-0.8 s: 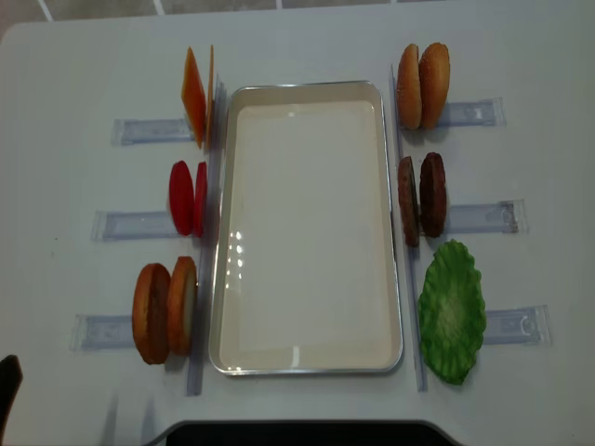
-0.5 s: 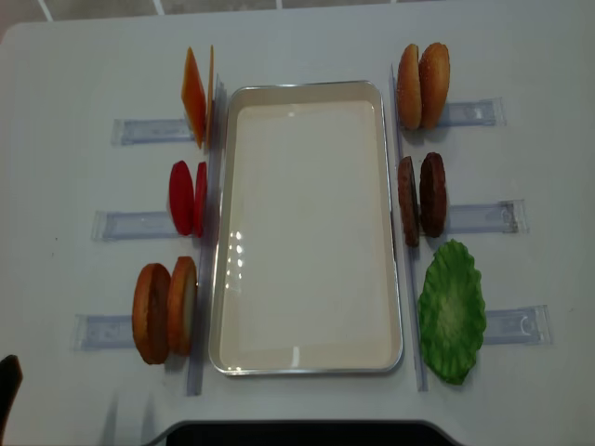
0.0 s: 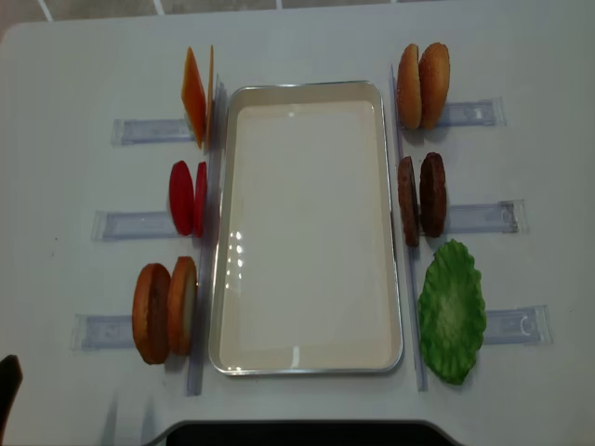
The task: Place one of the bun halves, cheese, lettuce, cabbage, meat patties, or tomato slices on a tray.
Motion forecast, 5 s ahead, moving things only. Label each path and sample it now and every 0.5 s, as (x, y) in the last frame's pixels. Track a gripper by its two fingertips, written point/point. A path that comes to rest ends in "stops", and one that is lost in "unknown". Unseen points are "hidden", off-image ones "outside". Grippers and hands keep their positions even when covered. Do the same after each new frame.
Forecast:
bun half with pale cut face: (182, 306) (182, 306) (182, 306) (182, 306) (182, 306) (182, 306) (182, 306) (181, 298) (203, 270) (274, 218) (317, 201)
black robot gripper: outside outside (78, 269)/(50, 294) (108, 277)/(74, 290) (147, 287)/(113, 300) (174, 286)/(140, 298) (187, 278)/(154, 289) (192, 273)/(166, 281) (213, 253)/(195, 256) (275, 208)/(265, 198) (316, 193)/(308, 177)

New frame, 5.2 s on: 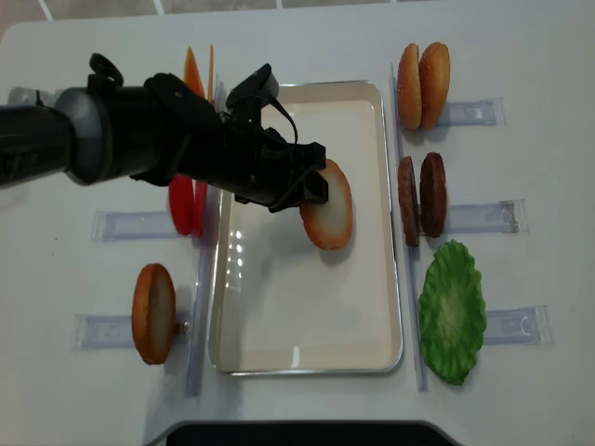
bun half with pale cut face: (326, 204) (323, 210) (322, 215) (317, 221) (314, 228) (311, 235) stops
black robot gripper: (324, 197)/(316, 181) (322, 203)/(314, 187) (320, 209)/(311, 192) (297, 212)/(285, 197) (213, 190)/(188, 181) (128, 168)/(91, 165) (68, 232)/(36, 242) (26, 320)/(0, 344) (36, 398)/(2, 439) outside outside

